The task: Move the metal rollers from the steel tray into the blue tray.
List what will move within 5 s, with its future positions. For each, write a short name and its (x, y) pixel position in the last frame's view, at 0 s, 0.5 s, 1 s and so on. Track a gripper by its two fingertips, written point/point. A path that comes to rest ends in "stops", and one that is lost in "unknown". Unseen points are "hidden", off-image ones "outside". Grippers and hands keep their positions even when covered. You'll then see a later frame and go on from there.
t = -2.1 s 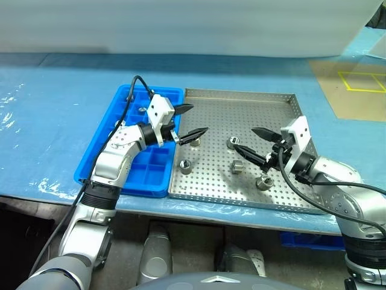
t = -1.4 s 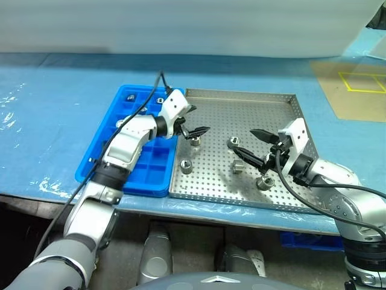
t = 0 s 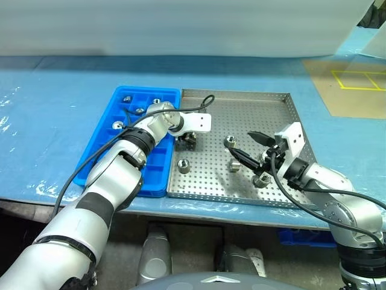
metal roller: (191, 138) (186, 134) (189, 132) (191, 132) (193, 131) (190, 132) (189, 131) (186, 130) (183, 123) (178, 104) (150, 118)
metal roller: (184, 166) (183, 167) (185, 166) (186, 166) (188, 166) (186, 166) (185, 166) (183, 166) (181, 165) (186, 165) (196, 164)
metal roller: (235, 165) (234, 165) (236, 166) (238, 166) (240, 166) (238, 165) (237, 164) (234, 164) (231, 163) (235, 165) (249, 168)
left gripper: (192, 134)/(195, 143) (215, 113)/(216, 115) (188, 98)/(190, 100) (188, 101)/(195, 108) (195, 103)/(209, 118) (195, 116)/(204, 131) (189, 124)/(193, 136) (186, 125)/(189, 135) (184, 119)/(187, 126) (179, 100)/(182, 107) (148, 116)/(156, 121)
right gripper: (247, 133)/(228, 148) (244, 132)/(224, 147) (232, 129)/(214, 146) (229, 129)/(212, 145) (227, 129)/(210, 145) (225, 133)/(207, 148) (222, 136)/(203, 151) (218, 137)/(199, 151) (215, 135)/(195, 149) (209, 125)/(193, 142) (207, 111)/(192, 128)

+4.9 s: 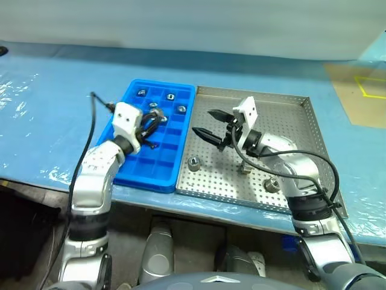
metal roller: (156, 114) (125, 134) (134, 140) hidden hidden hidden hidden hidden hidden (106, 148) (115, 143)
metal roller: (194, 164) (206, 164) (207, 164) (202, 164) (190, 163) (188, 163) (188, 163) (187, 163) (193, 141) (204, 106) (150, 114)
metal roller: hidden hidden hidden (251, 146) (238, 142) (234, 140) (234, 140) (233, 140) (232, 140) (232, 140) hidden
metal roller: (246, 167) (259, 173) (261, 173) (255, 170) (242, 165) (238, 164) (238, 164) (237, 163) (236, 163) (236, 163) (244, 164)
left gripper: (154, 112)/(162, 118) (122, 130)/(131, 132) (125, 132)/(148, 135) (181, 107)/(195, 115) (205, 126)/(209, 144) (205, 145)/(200, 163) (195, 151)/(188, 168) (190, 154)/(183, 171) (195, 135)/(196, 148) (206, 100)/(217, 108) (145, 111)/(155, 114)
right gripper: (207, 111)/(192, 128) (207, 111)/(194, 127) (211, 111)/(198, 130) (223, 134)/(211, 155) (228, 146)/(215, 165) (227, 153)/(214, 172) (225, 157)/(213, 175) (224, 151)/(210, 169) (222, 141)/(207, 158) (219, 130)/(204, 147) (205, 117)/(193, 137)

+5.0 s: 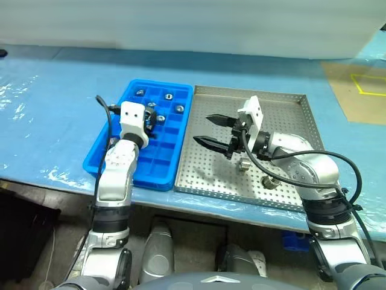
metal roller: (115, 143) hidden hidden hidden (112, 144) (108, 146) (106, 149) stops
metal roller: (150, 114) (141, 124) (147, 130) (143, 131) (139, 132) (133, 134) (131, 136) stops
metal roller: hidden hidden hidden hidden (238, 140) (233, 139) (232, 138) (230, 138) (228, 135) (224, 129) (210, 115)
metal roller: (244, 164) (252, 168) (253, 169) (248, 166) (244, 164) (238, 163) stops
left gripper: (145, 111)/(155, 114) (136, 121)/(147, 122) (140, 125)/(154, 127) (179, 116)/(192, 124) (218, 107)/(231, 121) (237, 118)/(247, 136) (230, 129)/(242, 143) (229, 133)/(238, 147) (227, 131)/(234, 140) (224, 125)/(231, 131) (210, 112)/(218, 117)
right gripper: (205, 117)/(193, 137) (200, 118)/(189, 141) (199, 118)/(189, 141) (219, 123)/(206, 141) (239, 127)/(222, 142) (249, 134)/(231, 146) (252, 138)/(232, 149) (256, 140)/(235, 150) (253, 137)/(232, 148) (246, 134)/(226, 145) (235, 133)/(217, 146)

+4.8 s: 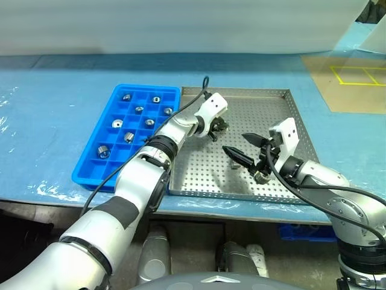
metal roller: (104, 152) (105, 150) (122, 143) (144, 135) (160, 129) (160, 129) (159, 129) (138, 134) hidden hidden hidden
metal roller: (129, 137) hidden hidden hidden (185, 124) (185, 124) (182, 124) hidden (164, 126) (164, 126) hidden
metal roller: (220, 123) (195, 104) (177, 111) (161, 126) (149, 140) (158, 140) (164, 144) hidden hidden hidden hidden
metal roller: (235, 162) (238, 163) (253, 169) (270, 177) (285, 183) (284, 182) (282, 181) (270, 175) (263, 171) hidden (265, 172)
left gripper: (220, 120)/(228, 126) (194, 99)/(202, 103) (174, 108)/(184, 111) (156, 123)/(168, 127) (143, 137)/(156, 140) (152, 137)/(164, 142) (165, 132)/(181, 141) (165, 120)/(184, 128) (145, 114)/(162, 117) (130, 123)/(147, 124) (149, 109)/(168, 113)
right gripper: (241, 134)/(222, 146) (226, 131)/(210, 145) (214, 131)/(202, 147) (204, 133)/(194, 150) (196, 135)/(188, 153) (199, 134)/(191, 152) (205, 132)/(196, 150) (213, 133)/(201, 150) stops

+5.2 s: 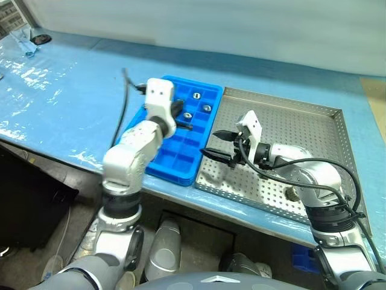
metal roller: hidden (114, 144) (94, 156) (94, 156) (95, 156) (97, 155) (107, 149) (107, 149) hidden hidden hidden
metal roller: hidden (139, 132) (119, 140) (119, 141) (120, 140) (122, 139) (133, 135) (132, 135) hidden hidden (133, 133)
metal roller: hidden (127, 163) (109, 173) (109, 174) (110, 174) (111, 173) (121, 167) stops
metal roller: (265, 172) (243, 163) (226, 158) (227, 158) (228, 156) (225, 144) (212, 141) (221, 157) (218, 149) (212, 141) (206, 131)
left gripper: (163, 97)/(183, 101) (231, 99)/(248, 121) (249, 138)/(249, 163) (233, 147)/(238, 169) (228, 150)/(231, 165) (226, 139)/(231, 150) (210, 134)/(220, 147) (210, 146)/(224, 164) (201, 138)/(212, 160) (190, 135)/(199, 159) (179, 138)/(189, 161)
right gripper: (212, 134)/(200, 150) (254, 135)/(235, 149) (273, 152)/(251, 164) (276, 152)/(252, 163) (274, 150)/(251, 161) (261, 144)/(241, 157) (243, 137)/(227, 152) (237, 143)/(220, 158) (229, 143)/(213, 157) (222, 139)/(207, 151) (210, 128)/(203, 136)

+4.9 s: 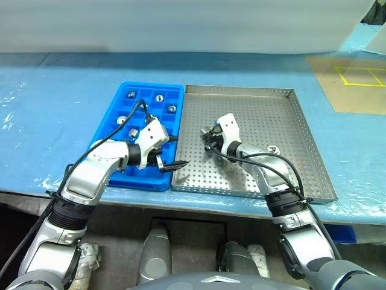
metal roller: hidden hidden (107, 146) (131, 136) (158, 128) (166, 127) (165, 126) (164, 127) (136, 134) (110, 144) (108, 146)
metal roller: (133, 133) (133, 133) hidden (156, 127) (182, 123) (190, 122) (189, 122) (188, 121) (161, 126) (134, 132) (133, 132)
metal roller: (121, 167) (121, 167) hidden (143, 154) (165, 148) (173, 147) (172, 146) (170, 146) hidden hidden hidden
metal roller: (206, 132) (207, 127) (185, 111) (168, 118) (164, 131) (181, 136) (191, 137) (193, 139) hidden hidden hidden
left gripper: (179, 139)/(189, 162) (179, 135)/(189, 156) (162, 139)/(179, 159) (144, 153)/(165, 169) (143, 159)/(166, 174) (144, 159)/(166, 174) (147, 158)/(169, 174) (165, 145)/(184, 162) (192, 135)/(207, 155) (201, 131)/(213, 153) (200, 133)/(212, 155)
right gripper: (210, 129)/(203, 137) (210, 126)/(203, 130) (188, 111)/(182, 115) (172, 118)/(165, 123) (169, 130)/(162, 136) (185, 134)/(178, 141) (196, 134)/(189, 141) (213, 122)/(207, 132) (259, 140)/(248, 147) (281, 161)/(269, 164) (278, 163)/(265, 167)

